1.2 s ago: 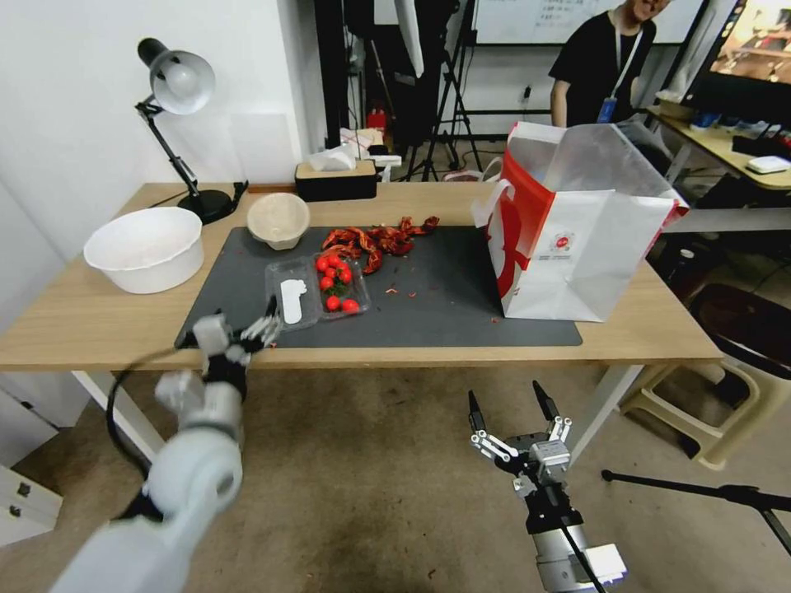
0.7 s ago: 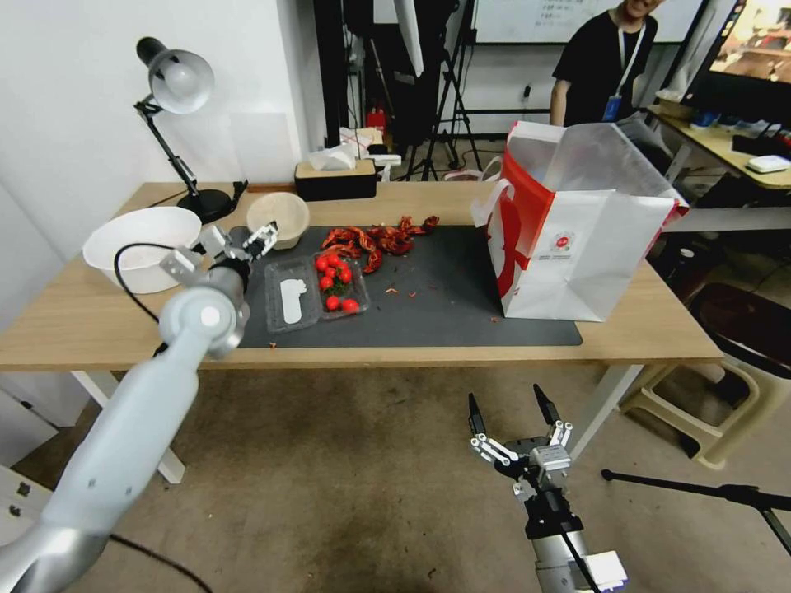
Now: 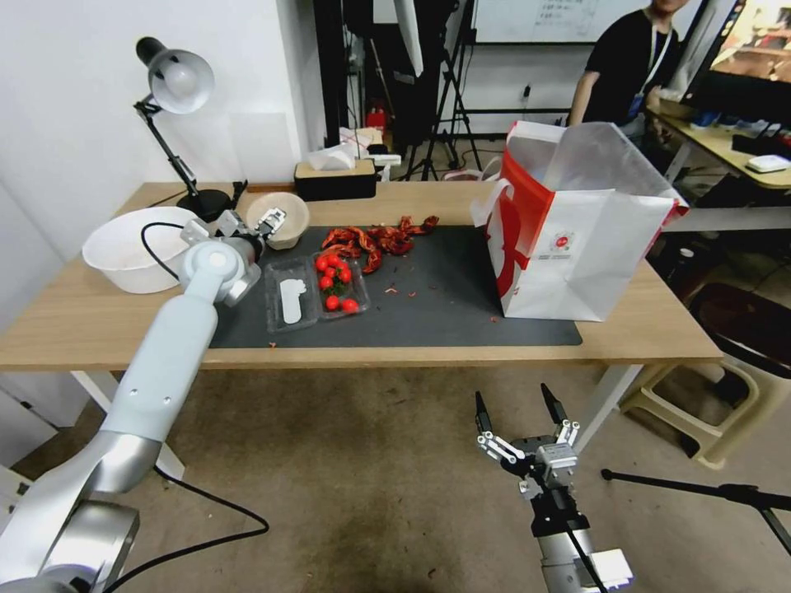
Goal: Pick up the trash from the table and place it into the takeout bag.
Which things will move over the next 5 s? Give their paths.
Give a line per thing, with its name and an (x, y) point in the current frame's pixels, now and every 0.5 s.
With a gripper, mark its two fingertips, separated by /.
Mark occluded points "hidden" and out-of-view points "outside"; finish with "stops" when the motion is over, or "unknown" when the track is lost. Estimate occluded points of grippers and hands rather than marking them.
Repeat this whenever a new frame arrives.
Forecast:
beige bowl: (278, 220) (278, 220) (283, 218) (306, 162) (403, 108) (509, 98) (588, 131) (585, 141) hidden hidden hidden
robot's left gripper: (262, 246)/(285, 212) (268, 244)/(285, 219) (273, 238)/(277, 231) (278, 190)/(282, 187) (361, 127)/(365, 130) (430, 93)/(435, 97) (480, 86)/(485, 91) (539, 123)/(543, 136) (511, 102)/(536, 142) (385, 109)/(438, 127) (300, 146)/(355, 154)
robot's right gripper: (540, 386)/(478, 395) (542, 387)/(479, 395) (542, 389)/(479, 397) (540, 390)/(477, 398) (541, 389)/(477, 397) (537, 392)/(473, 399) (539, 390)/(475, 397) (556, 391)/(490, 396) (551, 390)/(486, 396) (548, 391)/(483, 397) (545, 390)/(481, 397)

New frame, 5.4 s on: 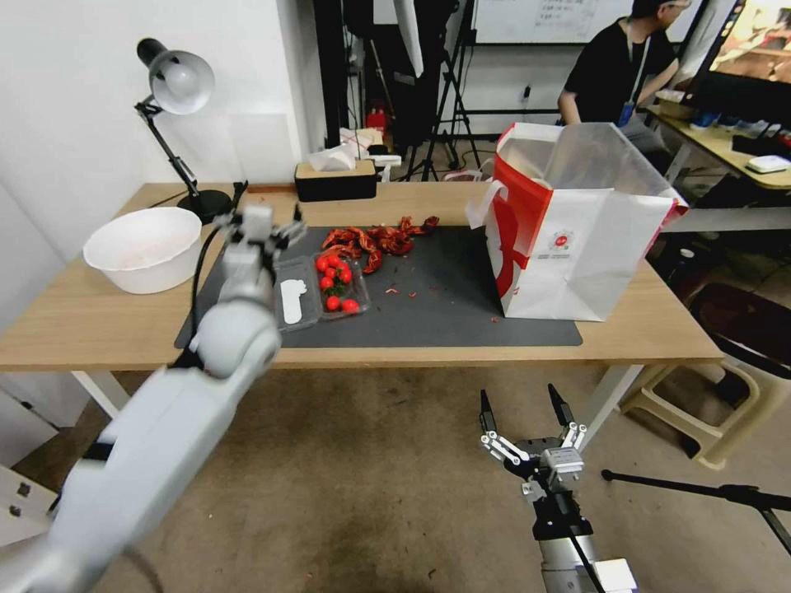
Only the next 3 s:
robot's left gripper: (260, 182)/(316, 189) (203, 283)/(265, 280) (190, 330)/(253, 322) (194, 368)/(256, 358) (208, 372)/(267, 365) stops
robot's right gripper: (546, 388)/(482, 395) (545, 385)/(481, 393) (549, 376)/(485, 383) (558, 371)/(497, 374) (568, 366)/(507, 366) stops

